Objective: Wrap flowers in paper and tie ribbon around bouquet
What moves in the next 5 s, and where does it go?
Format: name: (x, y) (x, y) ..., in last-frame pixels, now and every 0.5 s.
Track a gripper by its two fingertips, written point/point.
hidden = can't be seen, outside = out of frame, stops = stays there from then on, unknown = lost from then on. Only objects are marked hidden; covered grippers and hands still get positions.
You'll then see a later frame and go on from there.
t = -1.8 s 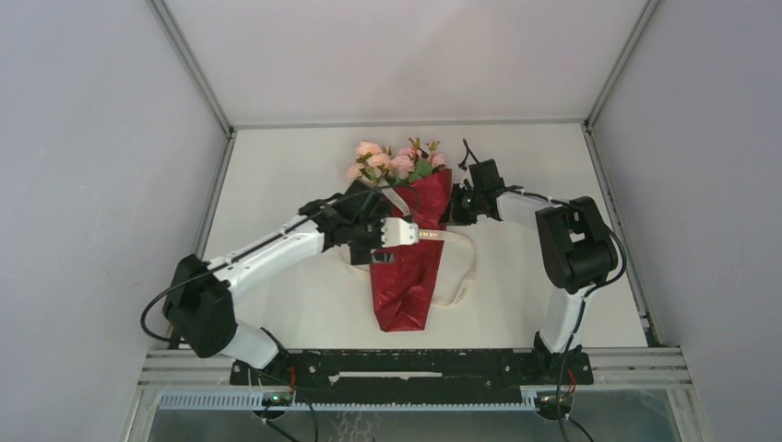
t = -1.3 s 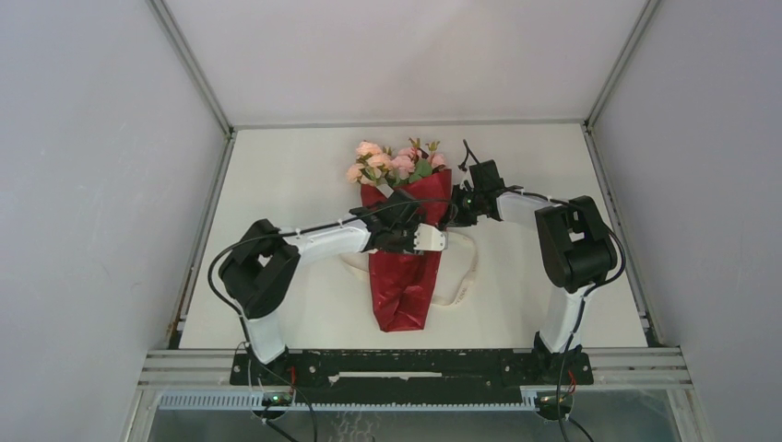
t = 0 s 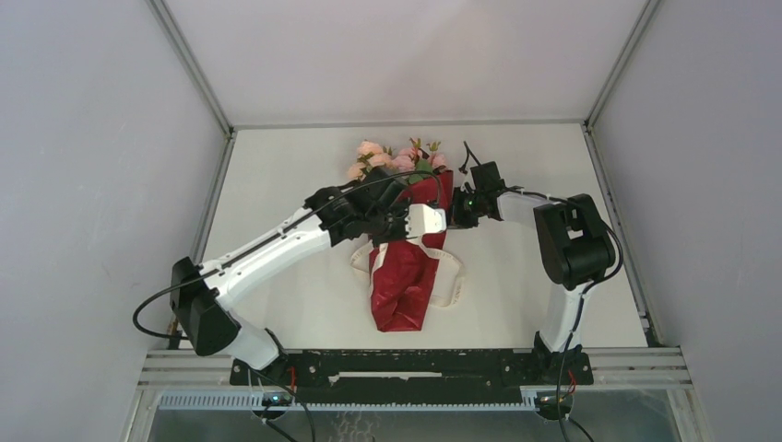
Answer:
robot's left gripper: (397, 230)/(397, 230) (400, 207)/(400, 207) (410, 208)/(410, 208) (411, 208)/(411, 208) (411, 208)/(411, 208) (414, 207)/(414, 207) (413, 199)/(413, 199) (408, 209)/(408, 209) (409, 214)/(409, 214) stops
robot's right gripper: (443, 226)/(443, 226) (440, 230)/(440, 230) (454, 219)/(458, 220) (453, 212)/(458, 212) (433, 212)/(435, 213) (432, 224)/(432, 224) (448, 212)/(453, 212) (423, 226)/(428, 228) (428, 228)/(434, 232) (432, 233)/(442, 238) (442, 228)/(450, 231)

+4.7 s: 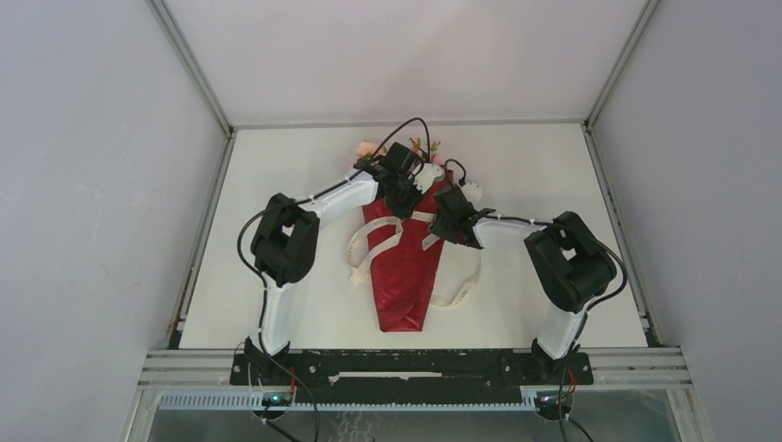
robot's left gripper: (410, 217)/(410, 217) (411, 217)/(411, 217) (411, 217)/(411, 217) (413, 220)/(413, 220) (422, 219)/(422, 219) (429, 210)/(429, 210) (428, 215)/(428, 215) (426, 214)/(426, 214) (421, 214)/(423, 218) (409, 205)/(418, 225) (416, 220)/(413, 245)
robot's right gripper: (434, 228)/(443, 232) (449, 229)/(457, 232) (461, 235)/(469, 236) (461, 234)/(475, 236) (465, 232)/(482, 233) (473, 228)/(489, 230) (464, 226)/(472, 227) (461, 238)/(461, 238) (459, 253)/(459, 253) (456, 251)/(456, 251) (434, 238)/(434, 238)

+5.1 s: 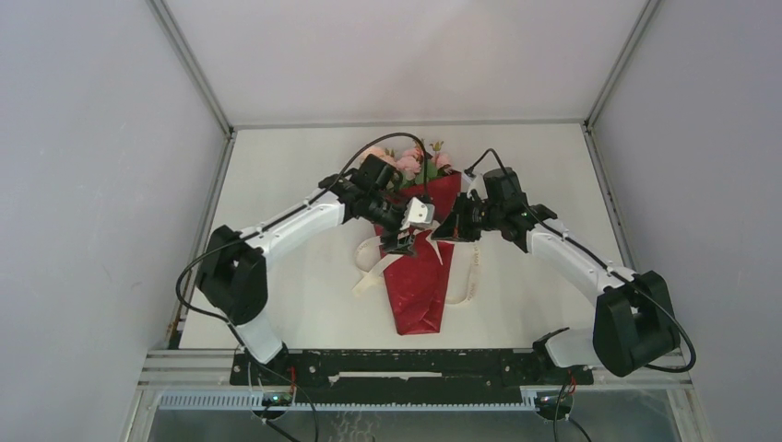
cream ribbon: (417, 256) (417, 256) (417, 256) (417, 256) (417, 255) (417, 255) (417, 255) (417, 255) (417, 254) (415, 270) (402, 273)
robot's left gripper: (424, 231)/(418, 255) (436, 229)/(434, 239) (434, 237)/(434, 237) (434, 237)/(434, 237) (399, 231)/(400, 255) (368, 259)/(372, 282) (374, 268)/(377, 283) (376, 278)/(376, 278) (372, 276)/(372, 276) (226, 263)/(226, 263) (185, 280)/(185, 280)
robot's right gripper: (433, 236)/(433, 236) (435, 233)/(435, 233) (434, 234)/(440, 235) (437, 240)/(437, 240) (444, 238)/(444, 238) (444, 238)/(444, 238) (444, 238)/(444, 238) (445, 237)/(445, 237) (445, 233)/(445, 233) (601, 253)/(601, 253) (587, 255)/(587, 255)

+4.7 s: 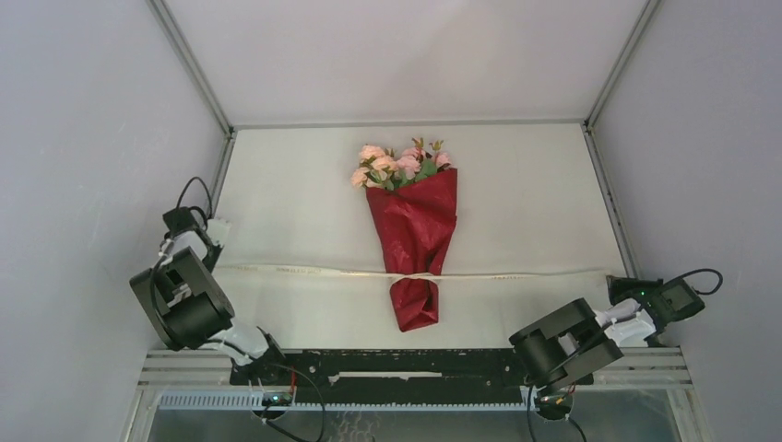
pink flower bouquet in red paper: (412, 223) (408, 222) (408, 222) (408, 222) (408, 222) (408, 222) (408, 222) (408, 222) (407, 222) (404, 219) (404, 202)
cream ribbon: (413, 275) (391, 272) (388, 260) (386, 254) (381, 254) (381, 254) (380, 257) (381, 259) (383, 257) (384, 251) (405, 253)
robot's left gripper: (196, 280)/(196, 280) (219, 248)/(219, 248) (316, 184)/(332, 213) (396, 171)/(402, 200) (410, 189)/(410, 189) (408, 183)/(408, 183) (400, 191)/(401, 193) (340, 252)/(343, 282) (347, 256)/(346, 272) (338, 263)/(338, 263) (298, 254)/(298, 254)
robot's right gripper: (610, 277)/(610, 277) (520, 203)/(520, 203) (404, 174)/(404, 174) (387, 177)/(387, 177) (391, 176)/(391, 176) (419, 238)/(439, 225) (411, 239)/(411, 239) (412, 230)/(412, 230) (414, 228)/(414, 228) (428, 222)/(428, 222) (498, 266)/(498, 266)

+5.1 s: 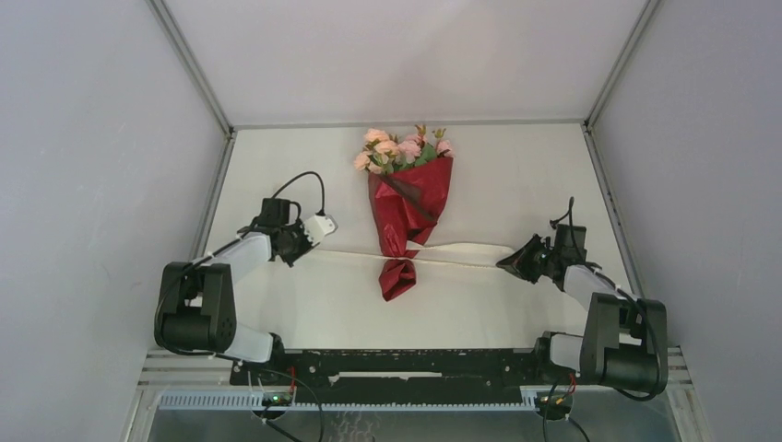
robot's left gripper: (297, 253)/(297, 253) (328, 251)/(328, 251) (353, 259)/(353, 259) (353, 260)/(353, 260) (353, 261)/(353, 261) (354, 261)/(354, 261) (355, 262)/(355, 262) (356, 263)/(356, 263) (358, 255)/(358, 255) (368, 250)/(368, 250) (369, 244)/(369, 244)
robot's right gripper: (501, 264)/(501, 264) (472, 259)/(474, 260) (463, 241)/(480, 243) (419, 252)/(432, 240) (426, 245)/(426, 245) (446, 244)/(450, 241) (426, 239)/(442, 237) (423, 243)/(423, 243) (468, 250)/(468, 250) (445, 267)/(465, 261) (383, 246)/(394, 228)

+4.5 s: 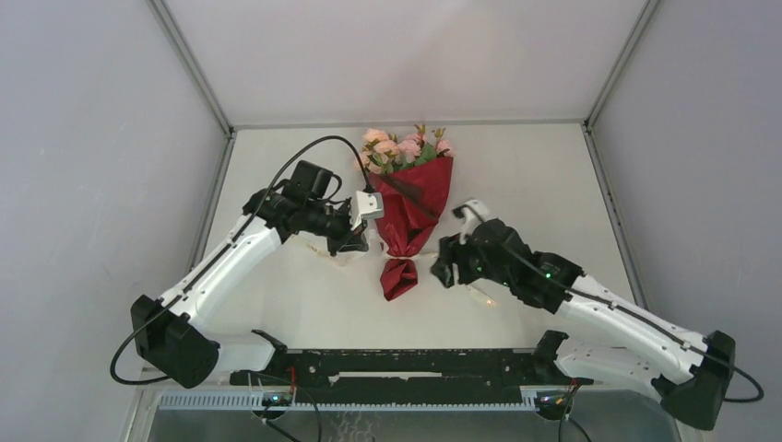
robot's left gripper: (369, 249)/(369, 249) (370, 244)/(370, 244) (368, 243)/(368, 243) (330, 253)/(339, 275) (369, 248)/(382, 273) (379, 241)/(388, 257) (384, 237)/(390, 255) (394, 249)/(394, 249) (390, 248)/(390, 248) stops
robot's right gripper: (435, 268)/(454, 259) (381, 246)/(392, 228) (384, 232)/(384, 232) (381, 240)/(381, 240) (386, 236)/(386, 236) (384, 242)/(384, 242) (382, 242)/(382, 242) (382, 239)/(382, 239) (445, 232)/(456, 232) (457, 282)/(467, 283) (444, 228)/(444, 228)

